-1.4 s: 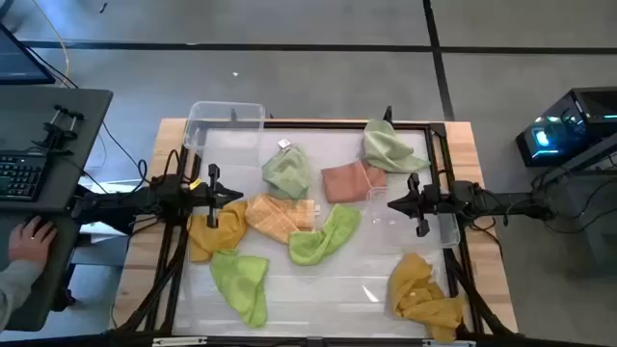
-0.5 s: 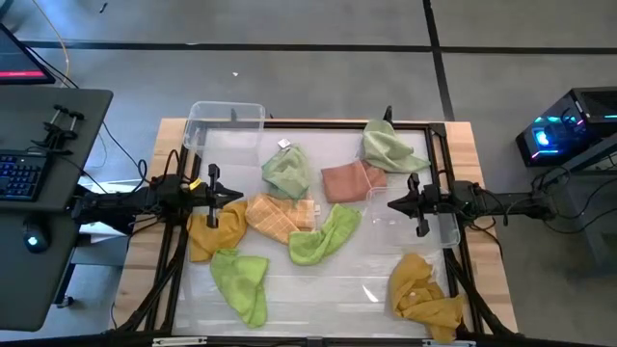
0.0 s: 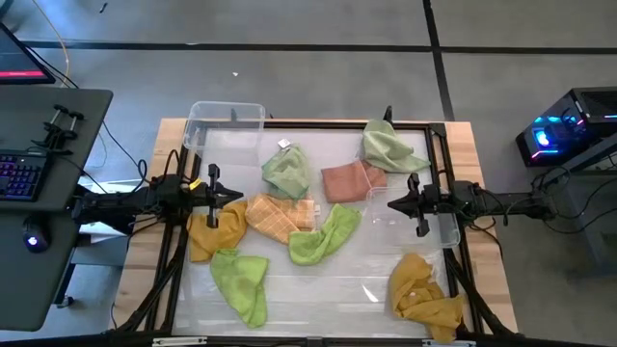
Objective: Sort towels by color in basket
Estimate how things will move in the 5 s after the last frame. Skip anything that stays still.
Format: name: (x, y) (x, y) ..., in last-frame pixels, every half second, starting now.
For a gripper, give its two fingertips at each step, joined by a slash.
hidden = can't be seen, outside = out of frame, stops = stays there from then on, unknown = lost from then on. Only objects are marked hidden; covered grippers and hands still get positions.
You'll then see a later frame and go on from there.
mustard yellow towel: (423, 299) (423, 299) (423, 299) (423, 299) (423, 299) (423, 299) (423, 299) (420, 299) (409, 313) (419, 274) (399, 219)
robot's left gripper: (243, 195)/(243, 195) (243, 195)/(243, 195) (242, 192)/(242, 192) (239, 188)/(239, 188) (235, 183)/(235, 183) (238, 184)/(238, 184) (239, 184)/(239, 184) (241, 185)/(241, 185) (240, 182)/(240, 182) (240, 176)/(240, 176) (247, 179)/(247, 179)
robot's right gripper: (387, 206)/(387, 206) (387, 206)/(387, 206) (387, 206)/(387, 206) (388, 203)/(388, 203) (409, 170)/(409, 170) (397, 284)/(397, 284) (426, 329)/(434, 321) (408, 307)/(419, 300) (406, 325)/(407, 323) (422, 270)/(423, 269) (407, 222)/(407, 221)

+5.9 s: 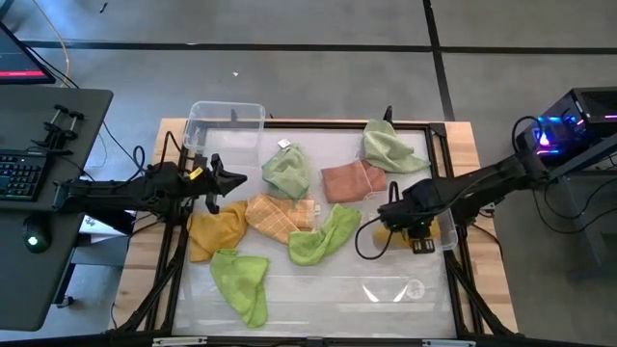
lime green towel: (242, 284) (242, 284) (242, 284) (242, 284) (242, 285) (257, 283) (274, 224) (254, 168) (238, 131) (230, 127) (229, 134)
robot's left gripper: (248, 178)/(248, 178) (252, 185)/(252, 185) (237, 222)/(237, 222) (248, 276)/(248, 282) (237, 278)/(241, 289) (256, 277)/(257, 278) (267, 216)/(267, 216) (248, 155)/(248, 155) (217, 112)/(217, 112) (216, 122)/(217, 122) (209, 118)/(218, 123)
robot's right gripper: (416, 234)/(415, 227) (402, 228)/(405, 216) (356, 215)/(362, 204) (350, 211)/(354, 198) (350, 216)/(353, 203) (348, 206)/(351, 193) (341, 198)/(344, 184) (332, 170)/(339, 160) (337, 139)/(346, 134) (334, 147)/(342, 139) (334, 150)/(342, 141)

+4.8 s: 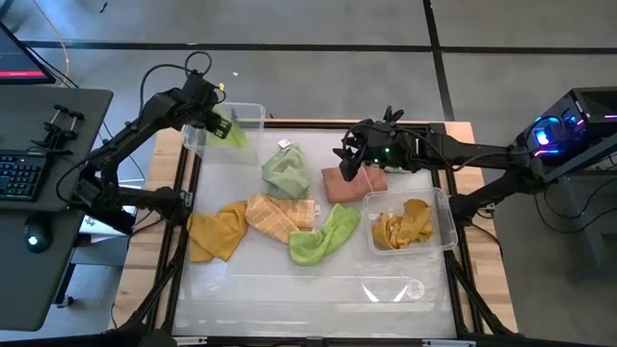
lime green towel: (227, 130) (232, 141) stops
mustard yellow towel: (216, 232) (216, 232) (216, 232) (216, 232) (216, 232) (216, 232) (213, 235) (224, 228) (253, 211) (310, 177) (323, 174)
robot's left gripper: (210, 118)/(217, 122) (213, 119)/(220, 124) (232, 154)/(233, 156) (246, 180)/(246, 180) (231, 202)/(233, 207) (215, 216)/(224, 226) (218, 225)/(224, 232) (215, 230)/(215, 230) (252, 203)/(252, 203) (312, 163)/(312, 163) (319, 162)/(319, 163)
robot's right gripper: (334, 150)/(342, 141) (334, 149)/(342, 141) (334, 148)/(342, 141) (333, 155)/(340, 148) (335, 158)/(342, 150) (335, 160)/(341, 151) (335, 158)/(341, 150) (335, 158)/(342, 150) (329, 159)/(335, 150) (314, 159)/(319, 142) (320, 166)/(323, 155)

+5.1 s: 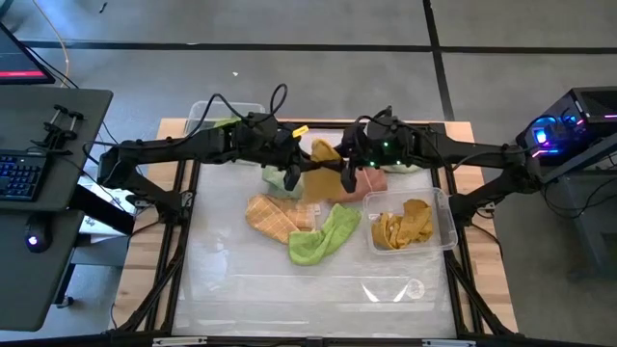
mustard yellow towel: (323, 174) (374, 188) (419, 215) (407, 224) (403, 227) stops
robot's left gripper: (318, 161)/(319, 162) (310, 158)/(312, 167) (310, 154)/(313, 164) (310, 154)/(313, 163) (310, 154)/(313, 163) (310, 154)/(313, 163) (310, 154)/(313, 163) (302, 164)/(304, 174) (285, 188)/(287, 197) (297, 169)/(304, 181) (295, 181)/(299, 188)
robot's right gripper: (322, 165)/(323, 158) (386, 183)/(386, 183) (428, 205)/(428, 205) (404, 224)/(404, 223) (412, 236)/(416, 228) (408, 228)/(414, 221) (402, 234)/(403, 233) (400, 222)/(408, 216) (370, 182)/(376, 175) (348, 175)/(354, 168) (340, 179)/(346, 172)

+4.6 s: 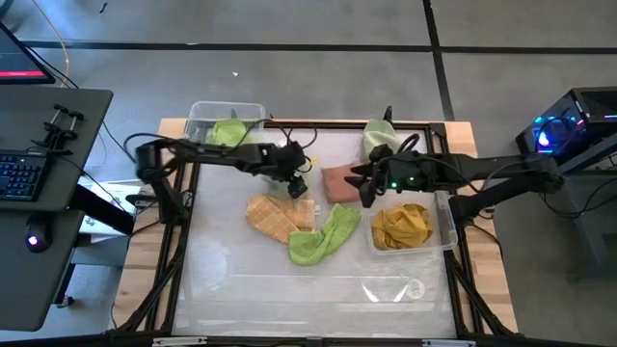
pale green towel with tag: (286, 172) (289, 167) (250, 119) (221, 115) (222, 135) (227, 136) stops
orange plaid towel: (281, 217) (281, 214) (281, 213) (281, 213) (281, 213) (281, 213) (281, 213) (281, 213) (281, 213) (281, 211) (292, 189)
robot's left gripper: (294, 171)/(302, 183) (295, 181)/(297, 184) (265, 120)/(265, 120) (221, 116)/(222, 117) (214, 108)/(225, 112) (224, 131)/(232, 134) (228, 116)/(233, 119) (245, 115)/(250, 119) (245, 137)/(248, 143) (245, 137)/(248, 143) (238, 133)/(242, 138)
robot's right gripper: (345, 178)/(351, 170) (340, 179)/(346, 172) (339, 171)/(345, 164) (339, 166)/(345, 160) (338, 169)/(343, 162) (338, 165)/(344, 159) (338, 176)/(344, 169) (301, 212)/(304, 204) (275, 215)/(283, 204) (279, 215)/(282, 212) (289, 184)/(289, 184)

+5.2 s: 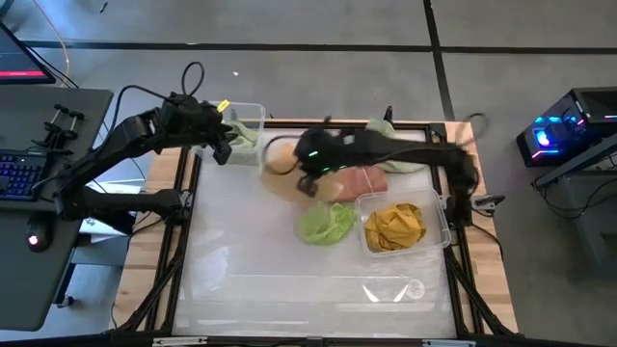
orange plaid towel: (299, 176) (376, 174) (401, 182) (407, 216) (405, 229) (405, 229) (403, 229) (398, 228) stops
robot's left gripper: (232, 129)/(237, 134) (230, 128)/(235, 133) (231, 127)/(235, 132) (234, 119)/(239, 125) (236, 119)/(240, 124) (236, 119)/(240, 124) (236, 119)/(240, 125) (238, 119)/(242, 125) (238, 119)/(242, 125) (242, 127)/(246, 133) (246, 126)/(250, 131)
robot's right gripper: (301, 167)/(301, 167) (384, 161)/(384, 160) (408, 178)/(408, 178) (405, 208)/(405, 208) (397, 227)/(397, 222) (412, 229)/(415, 224) (411, 231)/(412, 229) (403, 229)/(403, 229) (395, 223)/(398, 220) (377, 173)/(386, 168) (379, 151)/(391, 141)

